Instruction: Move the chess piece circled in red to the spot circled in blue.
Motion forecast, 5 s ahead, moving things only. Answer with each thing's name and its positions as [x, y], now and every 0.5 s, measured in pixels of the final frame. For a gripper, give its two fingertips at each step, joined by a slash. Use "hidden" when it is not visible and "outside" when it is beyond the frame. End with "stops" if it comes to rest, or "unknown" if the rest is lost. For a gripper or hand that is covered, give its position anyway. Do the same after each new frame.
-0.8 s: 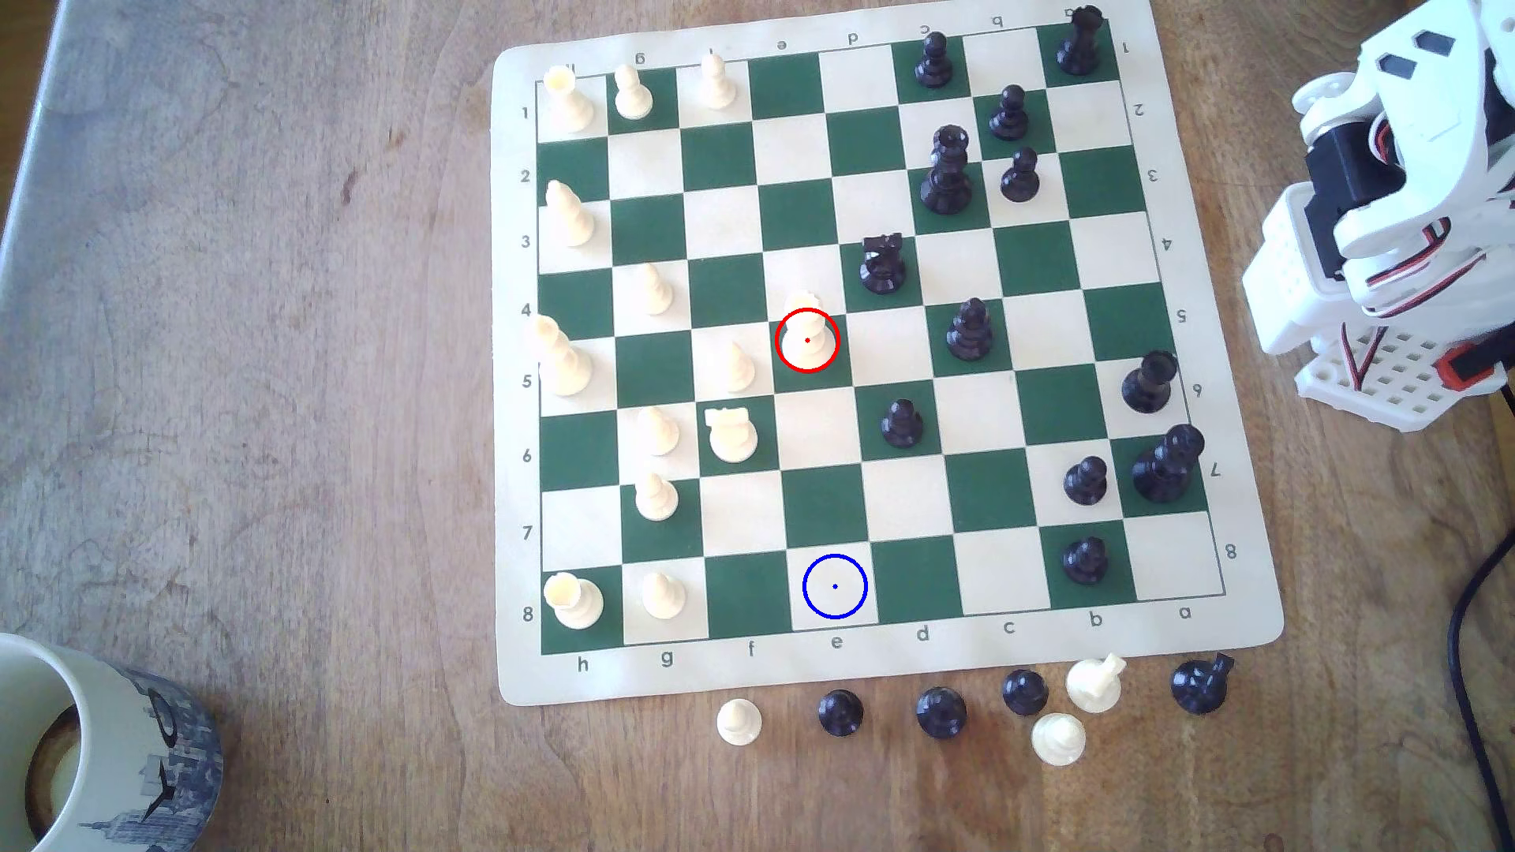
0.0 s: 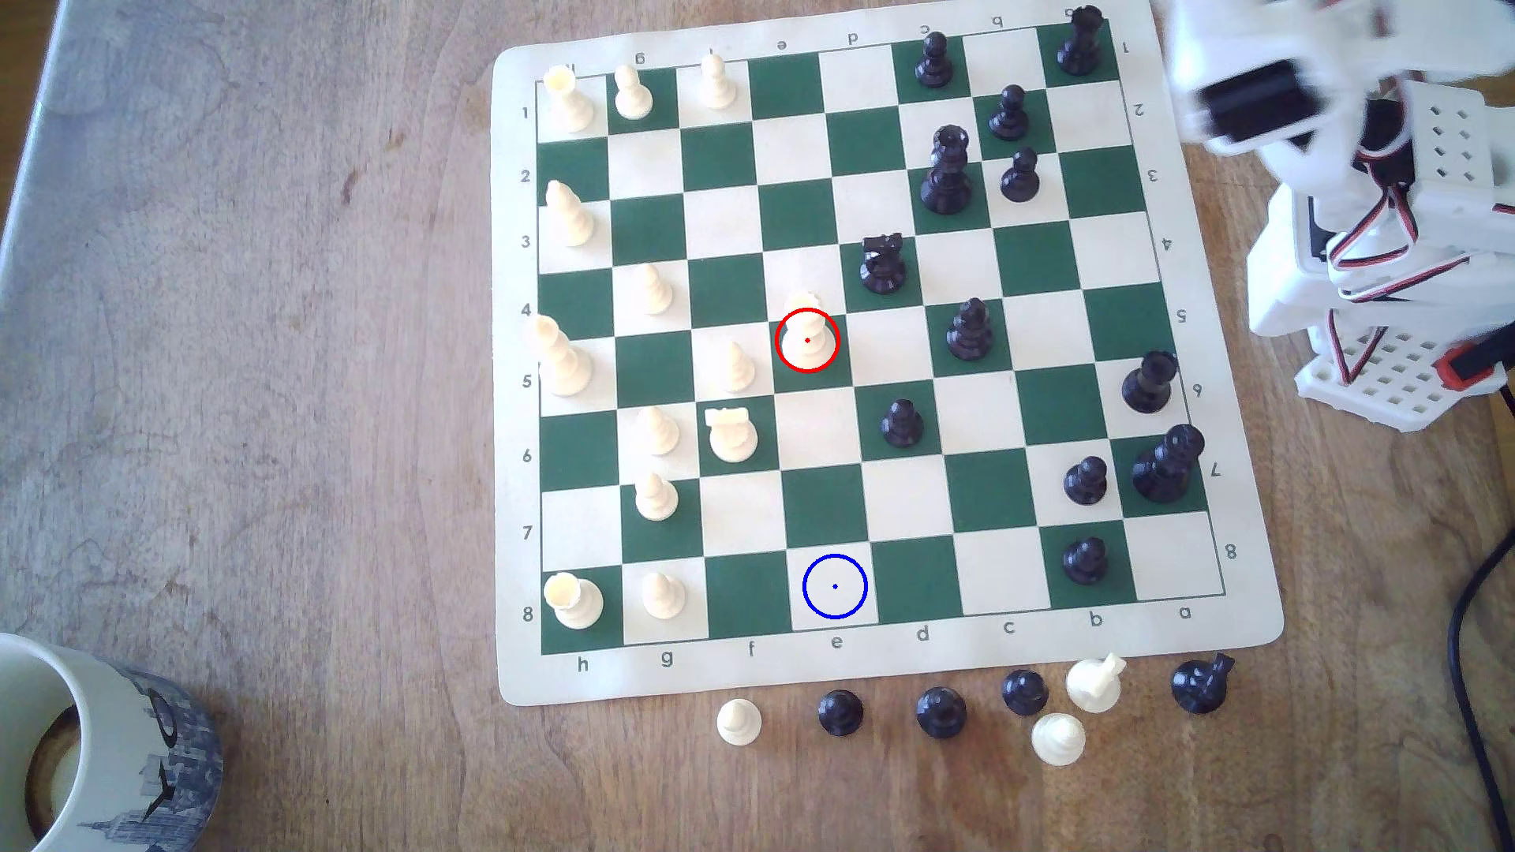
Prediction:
white chess piece: [807, 334] [807, 334] [807, 334] [807, 334] [807, 334] [807, 334] [807, 334] [807, 337] [805, 347] [812, 410] [825, 510]
gripper: outside [866, 71]/[866, 72] [830, 189]/[831, 212] [813, 216]/[809, 249] [798, 271]/[795, 313] [784, 293]/[782, 334] [793, 297]/[791, 335] [785, 303]/[783, 332] [793, 306]/[792, 327] [795, 407]/[800, 429] [806, 551]/[815, 573]

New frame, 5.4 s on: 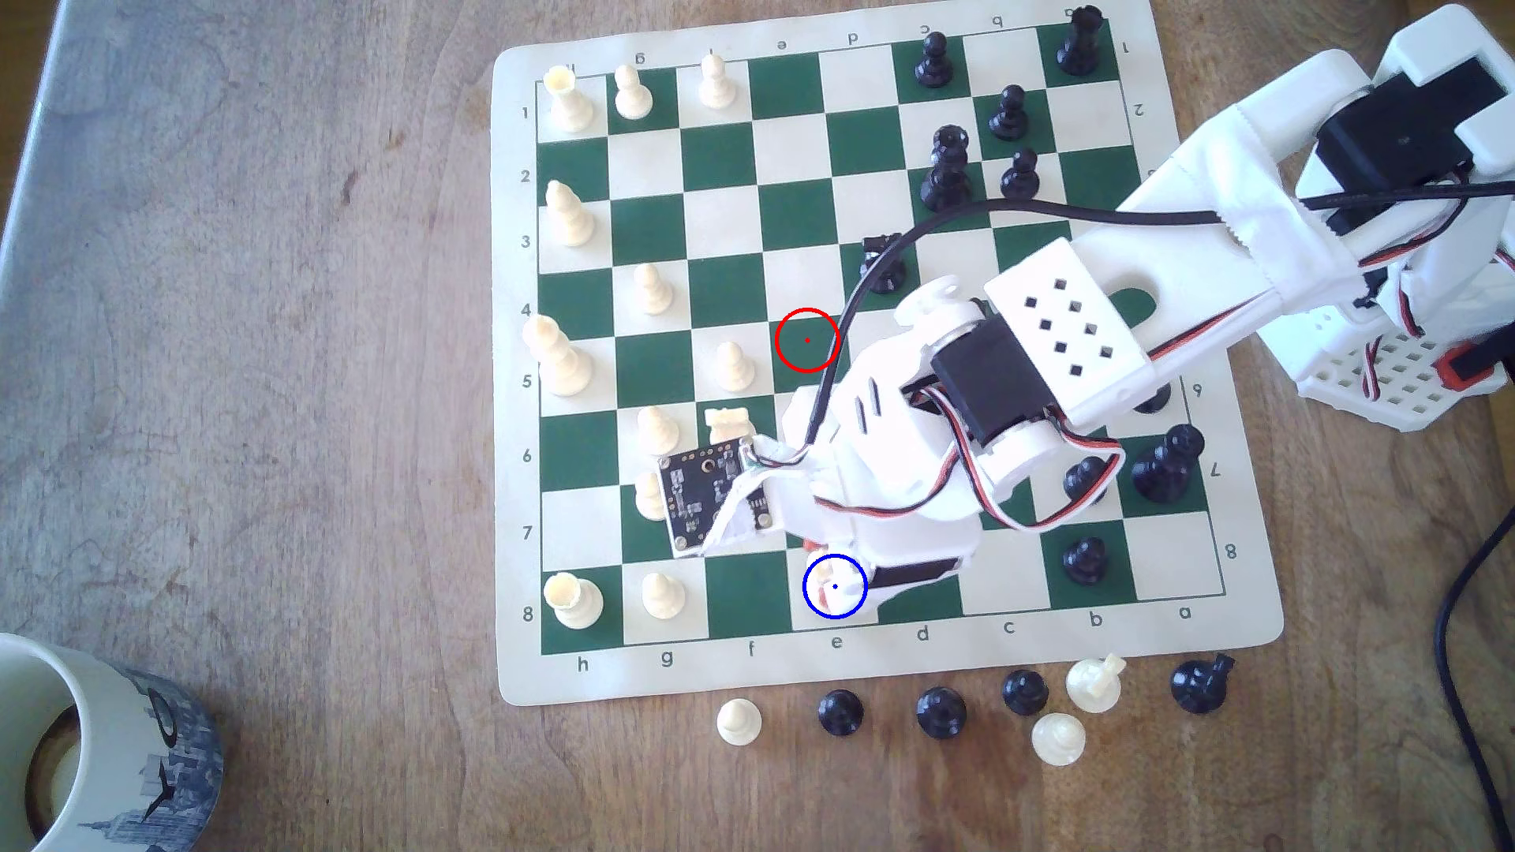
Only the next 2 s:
gripper: [809, 569]/[819, 590] [800, 571]/[809, 593] [803, 559]/[812, 581] [814, 566]/[829, 598] [868, 532]/[895, 592]

